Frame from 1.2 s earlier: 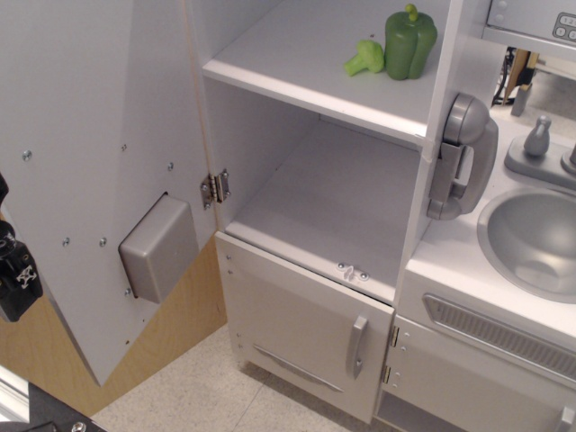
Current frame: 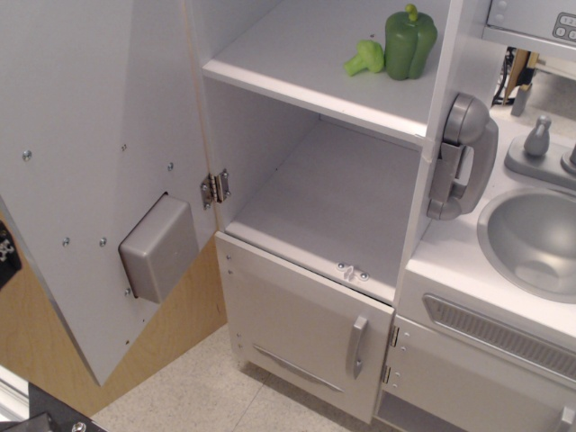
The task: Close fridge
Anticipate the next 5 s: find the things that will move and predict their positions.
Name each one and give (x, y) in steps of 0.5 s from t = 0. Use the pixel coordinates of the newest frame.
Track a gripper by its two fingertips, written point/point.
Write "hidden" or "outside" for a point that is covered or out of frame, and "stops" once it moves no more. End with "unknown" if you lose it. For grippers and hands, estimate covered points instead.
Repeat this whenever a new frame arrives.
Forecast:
white toy fridge door with grey handle: (101, 147) (101, 147) (101, 147) (106, 148) (134, 156) (169, 162) (233, 160) (261, 154) (274, 150) (294, 142) (306, 134)
black two-finger robot gripper: outside outside outside outside outside (28, 270)/(95, 289) (119, 251)/(190, 266) (142, 223)/(209, 233) (178, 195)/(244, 199) (217, 173)/(283, 175) (232, 164)/(296, 165)

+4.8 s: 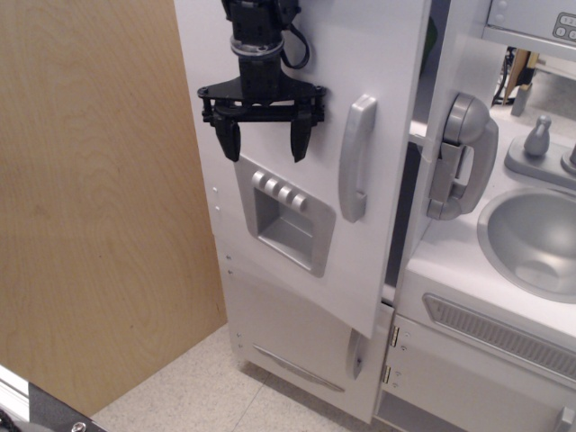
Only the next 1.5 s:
white toy fridge door with grey handle: (305, 136) (308, 132) (311, 128) (313, 124)
black two-finger robot gripper: (234, 162)/(298, 162) (229, 167)/(293, 168) (223, 173)/(288, 175) (219, 177)/(284, 180)

